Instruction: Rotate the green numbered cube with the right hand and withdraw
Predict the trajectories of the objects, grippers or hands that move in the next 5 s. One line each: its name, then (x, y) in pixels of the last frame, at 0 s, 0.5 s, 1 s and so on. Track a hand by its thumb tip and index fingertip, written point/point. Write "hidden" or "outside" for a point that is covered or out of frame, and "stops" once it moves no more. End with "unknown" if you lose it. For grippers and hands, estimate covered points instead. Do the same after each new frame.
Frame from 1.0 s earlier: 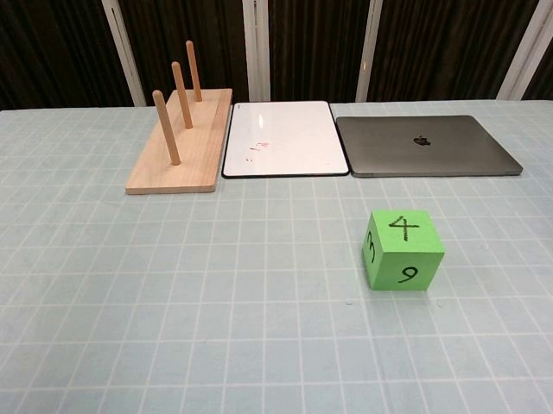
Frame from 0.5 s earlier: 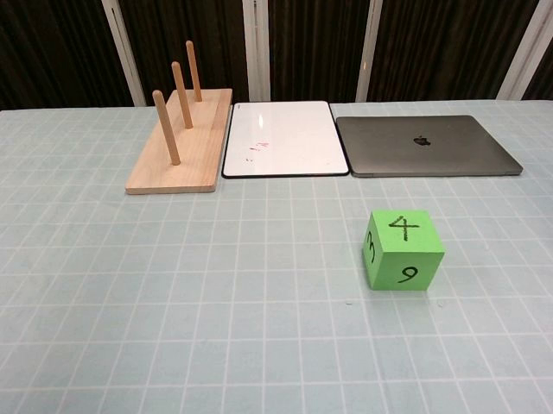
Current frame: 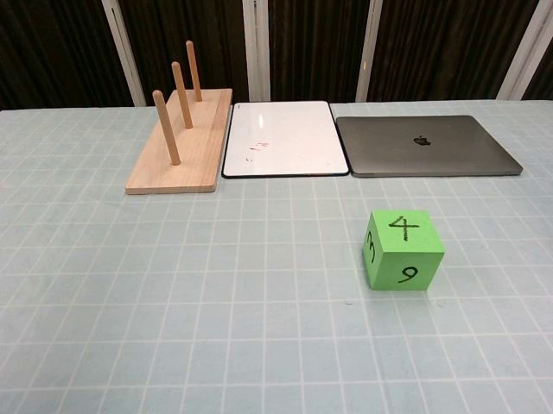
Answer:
green numbered cube: (403, 249) (403, 249) (403, 249) (400, 248) (388, 243) (383, 238) (369, 243) (364, 246) stops
robot hand: outside outside (542, 207)/(506, 210) (490, 216)/(446, 219) (452, 216)/(416, 216) (425, 205)/(394, 207) (388, 207)/(359, 211) (347, 213)/(321, 222) (341, 193)/(319, 202) (353, 177)/(334, 190) (384, 173)/(366, 189)

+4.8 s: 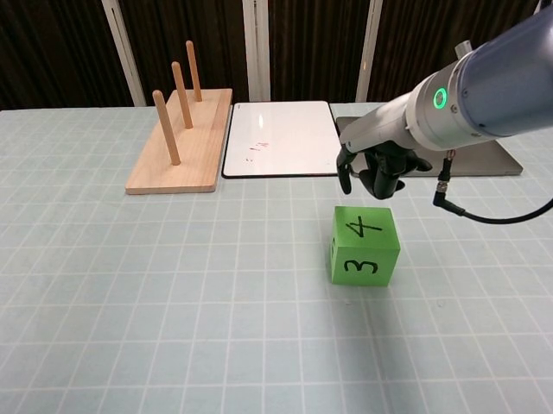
green numbered cube: (364, 246) (364, 246) (364, 246) (364, 246) (362, 245) (353, 243) (339, 241) (321, 245) (305, 254) (300, 256) (300, 256)
robot hand: (364, 177)/(347, 191) (414, 167)/(393, 185) (436, 190)/(411, 208) (440, 206)/(411, 223) (427, 211)/(399, 227) (407, 208)/(382, 221) (383, 206)/(359, 214) (355, 207)/(332, 213) (326, 212)/(305, 218) (328, 160)/(312, 150) (354, 82)/(342, 45)

